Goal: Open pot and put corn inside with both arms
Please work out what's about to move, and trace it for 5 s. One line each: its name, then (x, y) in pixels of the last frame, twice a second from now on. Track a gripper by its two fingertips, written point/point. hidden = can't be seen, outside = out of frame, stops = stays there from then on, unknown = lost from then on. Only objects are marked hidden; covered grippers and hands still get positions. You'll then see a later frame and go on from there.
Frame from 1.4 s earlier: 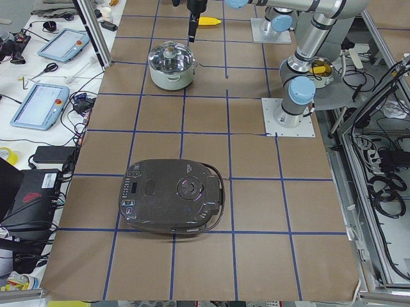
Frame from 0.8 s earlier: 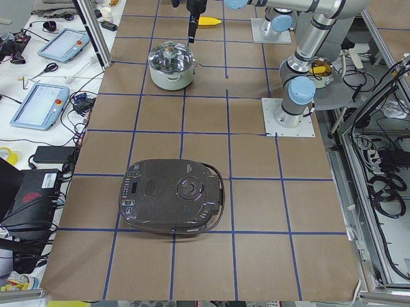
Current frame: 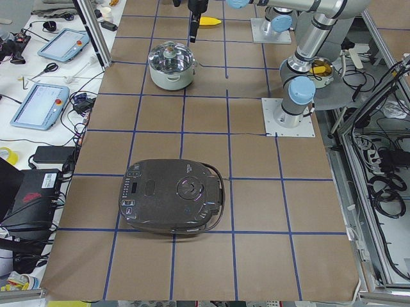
glass pot lid: (170, 57) (170, 57) (170, 57) (170, 57) (170, 57) (170, 57) (170, 57) (171, 58) (172, 66) (173, 74) (175, 83)
left gripper: outside outside outside outside outside outside outside (205, 24)/(205, 20) (201, 23)/(201, 20) (198, 23)/(198, 19) (193, 24)/(193, 20)
right gripper: (193, 42)/(193, 36) (193, 42)/(193, 36) (184, 43)/(184, 37) (174, 43)/(174, 37) (166, 44)/(166, 38) (167, 47)/(167, 42) (168, 51)/(168, 46) (169, 55)/(169, 50) (171, 63)/(170, 59) (172, 72)/(171, 68) (173, 82)/(172, 77)

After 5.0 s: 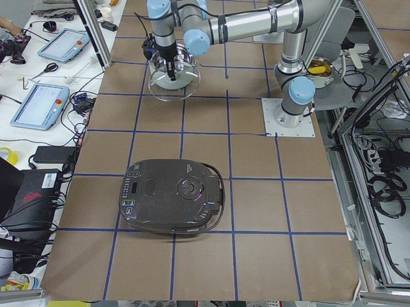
glass pot lid: (174, 81) (177, 101) (179, 121) (181, 131) stops
yellow corn cob: hidden hidden (174, 44) (174, 48) (175, 54) (173, 60) (171, 65) stops
left gripper: (194, 23)/(194, 19) (186, 33)/(186, 28) (179, 43)/(179, 38) (175, 51)/(175, 46) (175, 58)/(175, 52) (174, 47)/(174, 41) (172, 33)/(172, 28) outside outside outside outside
right gripper: (173, 80)/(172, 75) (176, 100)/(175, 95) (179, 120)/(178, 115) (180, 130)/(180, 125) (181, 132)/(180, 126) (181, 97)/(181, 91) (181, 56)/(181, 51) (188, 43)/(188, 38) (193, 35)/(193, 30) stops

